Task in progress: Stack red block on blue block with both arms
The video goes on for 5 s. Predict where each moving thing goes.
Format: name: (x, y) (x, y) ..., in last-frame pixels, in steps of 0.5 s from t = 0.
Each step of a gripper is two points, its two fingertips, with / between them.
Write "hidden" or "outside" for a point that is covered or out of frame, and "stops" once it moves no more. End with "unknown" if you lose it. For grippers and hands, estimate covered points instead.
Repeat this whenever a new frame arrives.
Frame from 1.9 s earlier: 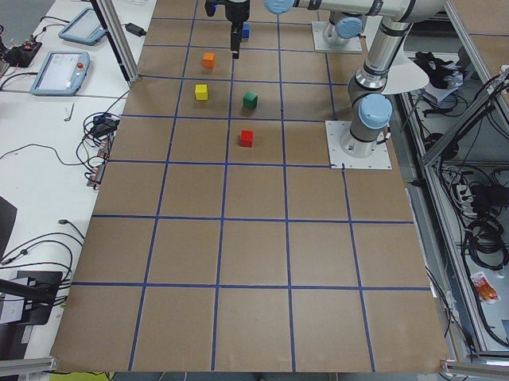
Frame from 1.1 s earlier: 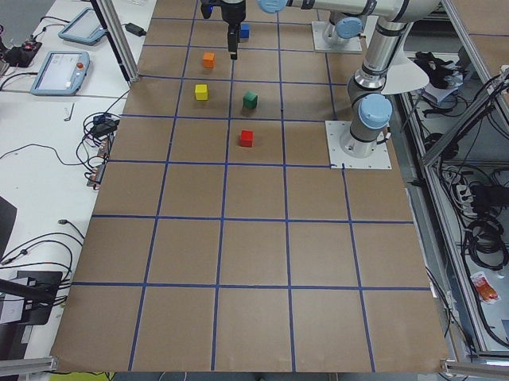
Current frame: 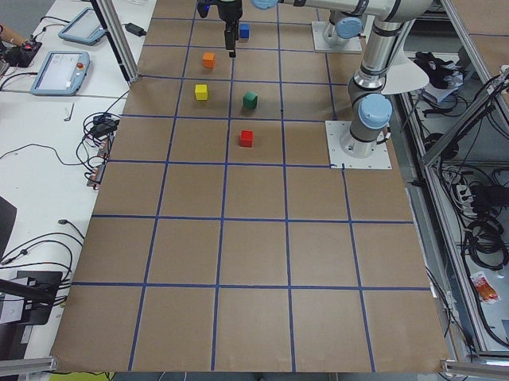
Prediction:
red block: (247, 138) (247, 138) (247, 138) (247, 138) (247, 138) (247, 138) (244, 134) (239, 124) (233, 114) (230, 103) (229, 89)
robot's left gripper: (233, 57)/(236, 41) (235, 58)/(238, 42) (238, 62)/(242, 46) (238, 100)/(242, 83) (242, 124)/(247, 108) (244, 134)/(249, 118) (244, 141)/(249, 126) (245, 145)/(249, 133) (239, 137)/(241, 128) (226, 96)/(227, 87) (225, 74)/(226, 65)

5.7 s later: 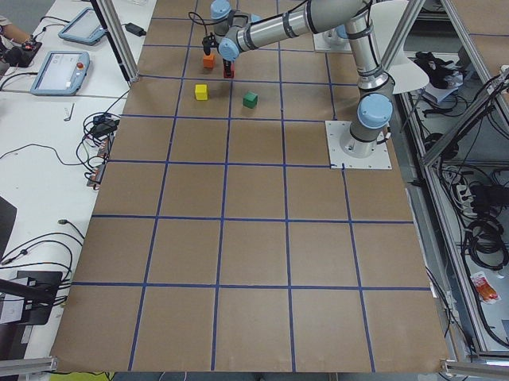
robot's left gripper: (231, 76)/(231, 68) (231, 79)/(230, 70) (221, 75)/(222, 61) (222, 70)/(226, 55) (233, 59)/(237, 43) stops
robot's right gripper: outside outside outside outside (238, 17)/(237, 6) (232, 41)/(232, 30) (231, 60)/(231, 48) (231, 72)/(232, 60) (233, 80)/(233, 68) (233, 82)/(233, 71) (232, 80)/(232, 74)

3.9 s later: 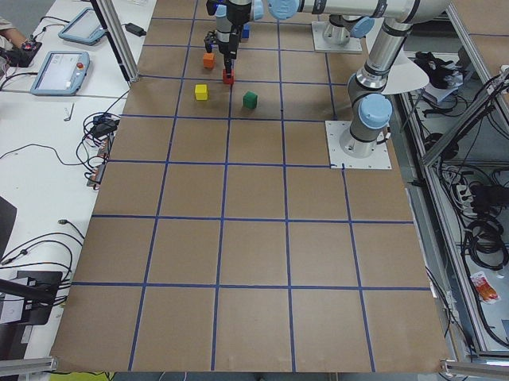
red block: (228, 76) (228, 77) (228, 77) hidden hidden hidden hidden (244, 23) stops
robot's right gripper: (232, 78)/(232, 66) (233, 82)/(233, 71) (233, 81)/(233, 74) (228, 67)/(228, 61) (229, 32)/(231, 26) (240, 14)/(241, 8) (244, 19)/(244, 13) (248, 24)/(248, 19) stops

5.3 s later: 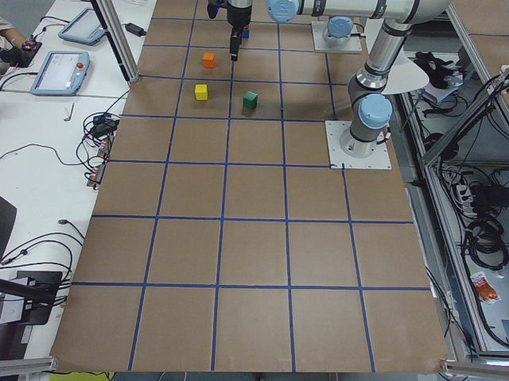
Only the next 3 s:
robot's right gripper: (249, 25)/(249, 20) (250, 25)/(249, 17) (250, 18)/(249, 8) outside outside stops

